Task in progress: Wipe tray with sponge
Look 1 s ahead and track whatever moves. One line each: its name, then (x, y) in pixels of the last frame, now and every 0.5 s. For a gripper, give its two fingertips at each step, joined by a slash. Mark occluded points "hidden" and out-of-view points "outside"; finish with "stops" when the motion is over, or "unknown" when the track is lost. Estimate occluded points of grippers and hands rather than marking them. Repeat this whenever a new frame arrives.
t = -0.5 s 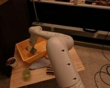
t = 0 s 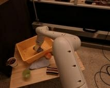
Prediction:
blue sponge: (38, 50) (43, 46) (40, 44)
robot's right gripper: (37, 49)/(37, 48) (42, 45)/(42, 45) (39, 43)/(40, 43)

